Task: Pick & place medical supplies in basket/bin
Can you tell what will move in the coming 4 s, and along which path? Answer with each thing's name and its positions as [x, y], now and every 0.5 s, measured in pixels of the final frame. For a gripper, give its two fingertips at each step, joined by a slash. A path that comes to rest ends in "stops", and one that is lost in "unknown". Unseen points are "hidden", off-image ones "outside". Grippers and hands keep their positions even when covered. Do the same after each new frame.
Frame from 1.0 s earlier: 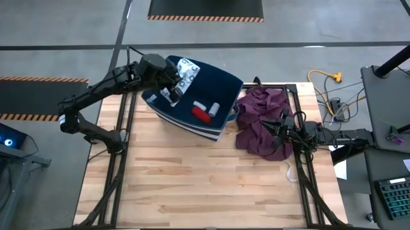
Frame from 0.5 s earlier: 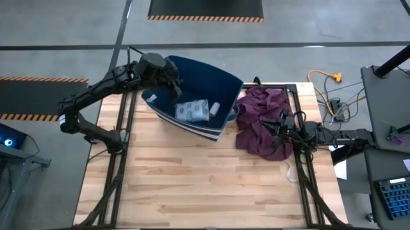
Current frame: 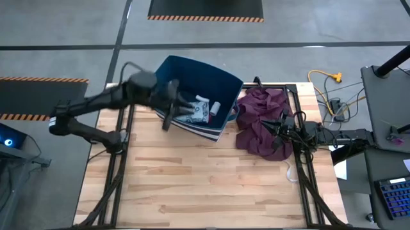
left gripper: [195, 106]/[193, 113] [167, 133]/[167, 134] [164, 131]/[164, 132] [162, 129]/[162, 131] [163, 131]/[163, 132] [165, 132]/[165, 134] stops
right gripper: [261, 121]/[261, 123] [261, 121]/[261, 123] [261, 128]/[261, 129] [261, 134]/[261, 135] stops

